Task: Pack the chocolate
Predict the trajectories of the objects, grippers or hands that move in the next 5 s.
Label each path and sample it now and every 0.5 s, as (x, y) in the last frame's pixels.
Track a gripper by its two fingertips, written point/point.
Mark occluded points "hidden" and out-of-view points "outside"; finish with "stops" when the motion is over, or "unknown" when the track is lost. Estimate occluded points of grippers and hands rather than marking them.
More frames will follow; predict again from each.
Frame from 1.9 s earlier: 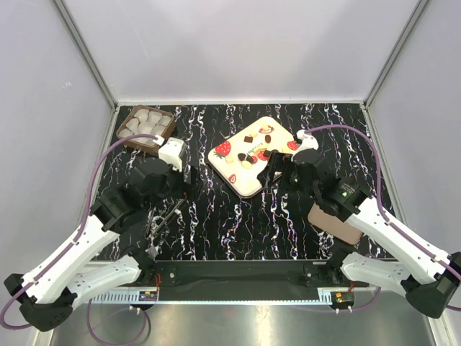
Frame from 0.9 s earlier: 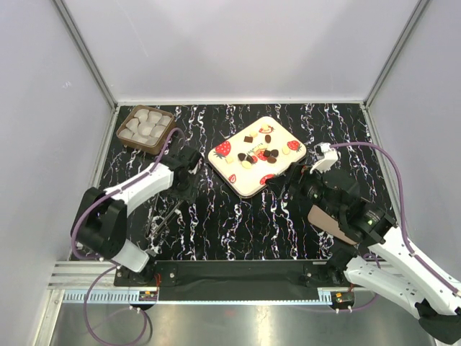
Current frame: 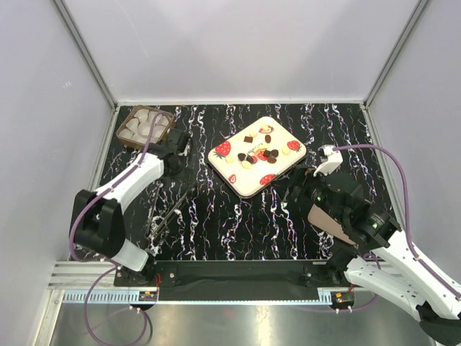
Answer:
metal tongs: (162, 214) (162, 214) (168, 208) (171, 205) (171, 205) (171, 205) (171, 204) (167, 183) (180, 177) (211, 177) (224, 178)
robot's left gripper: (166, 181)/(186, 183) (166, 205)/(177, 206) (178, 199)/(179, 199) (175, 188)/(190, 189) (160, 195)/(184, 191) (162, 203)/(184, 198) (165, 200)/(181, 197) (165, 186)/(177, 185) (180, 180)/(190, 180) (207, 177)/(216, 180) (218, 175)/(228, 179)
robot's right gripper: (272, 182)/(295, 181) (275, 187)/(297, 186) (276, 186)/(298, 186) (277, 184)/(300, 184) (278, 185)/(300, 185) (277, 186)/(300, 185) (278, 186)/(301, 186) (278, 186)/(300, 186) (277, 185)/(300, 185) (284, 178)/(309, 180) (286, 173)/(312, 176)

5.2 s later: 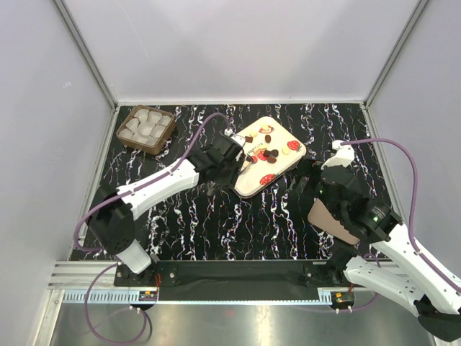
metal tongs: (230, 178) (232, 182) (233, 183) (233, 183) (235, 182) (235, 181) (234, 171) (187, 134) (149, 109) (137, 113) (139, 117)
robot's left gripper: (221, 178)/(233, 182) (224, 184)/(236, 189) (225, 184)/(235, 189) (226, 182)/(235, 187) (225, 182)/(237, 187) (227, 182)/(236, 185) (227, 172)/(235, 175) (191, 139)/(200, 140) (148, 116)/(156, 114) (133, 119)/(141, 117) (135, 124)/(143, 122)

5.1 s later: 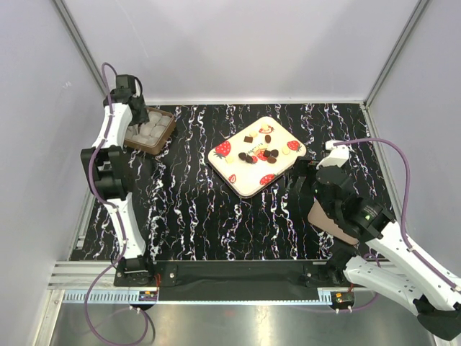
metal tongs: (140, 118) (141, 119) (149, 117) (189, 136) (216, 164) (216, 169) (216, 171) (217, 170) (216, 165) (217, 161) (220, 159)
white square chocolate: (229, 159) (229, 159) (229, 159) (229, 159) (229, 159) (229, 159) (229, 159) (229, 159) (230, 154) (231, 150) hidden
robot's left gripper: (135, 124)/(144, 122) (134, 128)/(145, 126) (133, 116)/(144, 114) (197, 149)/(209, 151) (209, 166)/(220, 170) (208, 170)/(219, 174) (209, 174)/(219, 178) (211, 174)/(219, 177) (212, 169)/(219, 171) (210, 164)/(220, 168) (213, 166)/(223, 170)
robot's right gripper: (287, 171)/(313, 173) (287, 171)/(314, 174) (288, 172)/(314, 174) (294, 177)/(320, 180) (296, 179)/(322, 182) stops

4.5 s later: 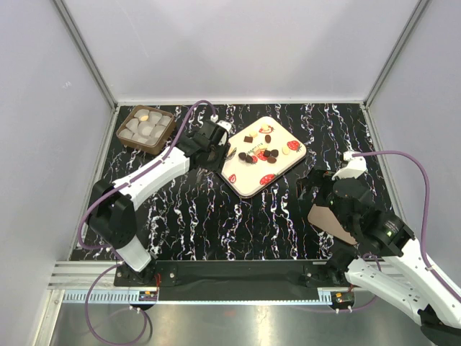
metal tongs: (217, 161) (220, 159) (223, 158) (222, 154) (221, 148) (182, 124) (154, 119) (150, 124) (149, 125) (160, 122) (204, 138)
white square chocolate: (231, 150) hidden hidden hidden hidden hidden hidden hidden hidden hidden (154, 118)
robot's left gripper: (210, 164)/(220, 168) (213, 166)/(223, 170) (214, 164)/(223, 168) (214, 166)/(222, 169) (214, 158)/(221, 160) (179, 118)/(187, 119) (148, 123)/(155, 122) (147, 129)/(154, 128) (146, 133)/(155, 131) (145, 123)/(155, 121) (208, 148)/(218, 150)

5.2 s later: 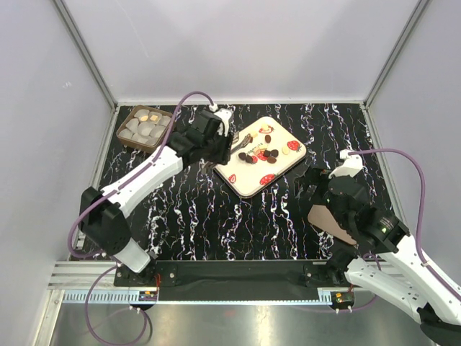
metal tongs: (228, 151) (228, 164) (228, 169) (229, 168) (220, 148) (173, 130) (160, 125) (159, 126) (159, 126) (173, 121) (205, 135)
robot's left gripper: (219, 154)/(229, 158) (220, 166)/(230, 170) (221, 173)/(231, 176) (224, 172)/(231, 175) (219, 152)/(226, 154) (164, 134)/(171, 134) (158, 126)/(164, 125) (156, 131)/(163, 130) (156, 131)/(165, 130) (160, 123)/(169, 122) (205, 145)/(215, 147)

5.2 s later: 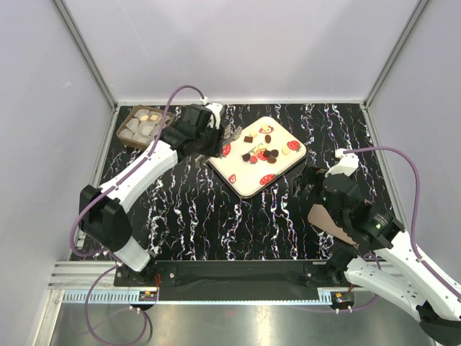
metal tongs: (218, 144) (235, 165) (233, 168) (228, 168) (202, 139) (156, 126) (132, 123) (132, 128) (133, 127) (142, 125) (189, 124)
robot's left gripper: (212, 148)/(222, 151) (227, 166)/(237, 170) (227, 168)/(236, 172) (223, 169)/(230, 172) (200, 143)/(207, 144) (150, 128)/(157, 127) (128, 129)/(135, 127) (128, 133)/(135, 131) (128, 134)/(137, 133) (128, 130)/(138, 128) (189, 129)/(200, 131)
robot's right gripper: (294, 179)/(320, 183) (294, 179)/(320, 183) (294, 179)/(320, 183) (294, 179)/(320, 183) (295, 179)/(321, 183) (283, 179)/(309, 182) (282, 180)/(306, 182) (283, 179)/(308, 181) (283, 177)/(309, 180) (286, 177)/(312, 179) (291, 176)/(316, 179)

